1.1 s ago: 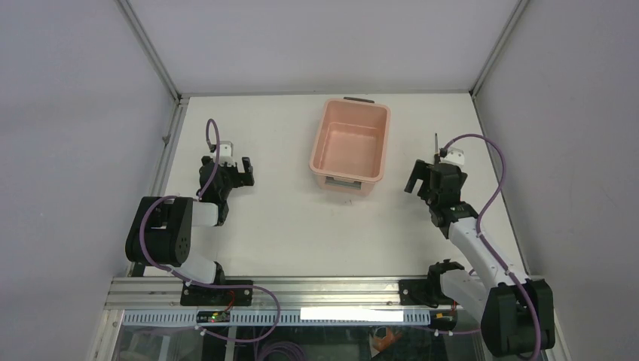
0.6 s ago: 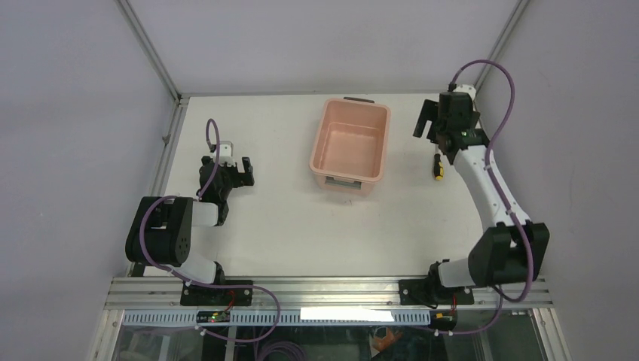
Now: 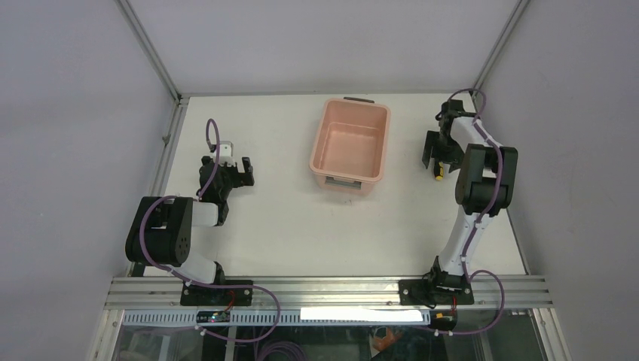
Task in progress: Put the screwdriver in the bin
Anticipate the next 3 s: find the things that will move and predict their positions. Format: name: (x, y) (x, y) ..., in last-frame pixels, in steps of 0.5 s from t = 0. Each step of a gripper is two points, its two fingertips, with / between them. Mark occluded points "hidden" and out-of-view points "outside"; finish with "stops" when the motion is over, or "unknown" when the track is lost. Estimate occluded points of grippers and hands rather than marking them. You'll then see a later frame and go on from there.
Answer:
black and yellow screwdriver: (437, 157) (436, 149) (421, 103) (350, 121) (346, 152) stops
right gripper: (425, 167)/(451, 171) (429, 164)/(438, 165) (413, 125)/(424, 127) (344, 143)/(355, 143) (339, 167)/(356, 168) (353, 150)/(384, 155) (394, 119)/(434, 129)

